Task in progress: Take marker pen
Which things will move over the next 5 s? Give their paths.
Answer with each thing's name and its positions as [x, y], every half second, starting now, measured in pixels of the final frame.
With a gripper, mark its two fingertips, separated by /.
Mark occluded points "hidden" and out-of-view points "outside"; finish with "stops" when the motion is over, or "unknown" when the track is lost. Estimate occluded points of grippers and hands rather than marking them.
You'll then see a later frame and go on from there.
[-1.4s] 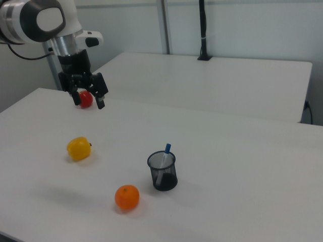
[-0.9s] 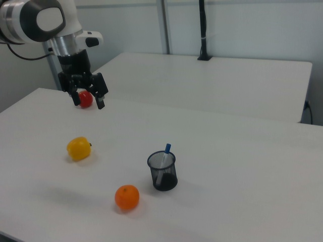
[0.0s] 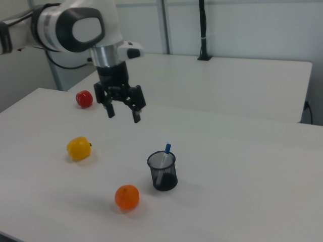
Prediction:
blue-capped white marker pen: [163, 165] [163, 165] [163, 165] [163, 165] [163, 164] [164, 163] [157, 151] [149, 136] [136, 126] [105, 135] [91, 147]
gripper: [137, 121]/[114, 117] [165, 128]/[142, 124] [179, 142]/[160, 136] [178, 155]/[166, 150] [175, 154]/[169, 151] [174, 151]/[170, 150] [175, 134]/[172, 133] [175, 111]/[171, 109] [139, 109]/[136, 108] [99, 116]/[96, 115] [102, 137]/[99, 136]

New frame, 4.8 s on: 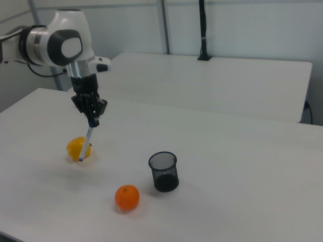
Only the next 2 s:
blue-capped white marker pen: [87, 140] [96, 157] [110, 166] [124, 173] [138, 179]
gripper: [97, 127]/[94, 126] [108, 147]/[104, 146] [112, 148]/[101, 145] [115, 146]/[96, 141] [106, 121]/[86, 118]

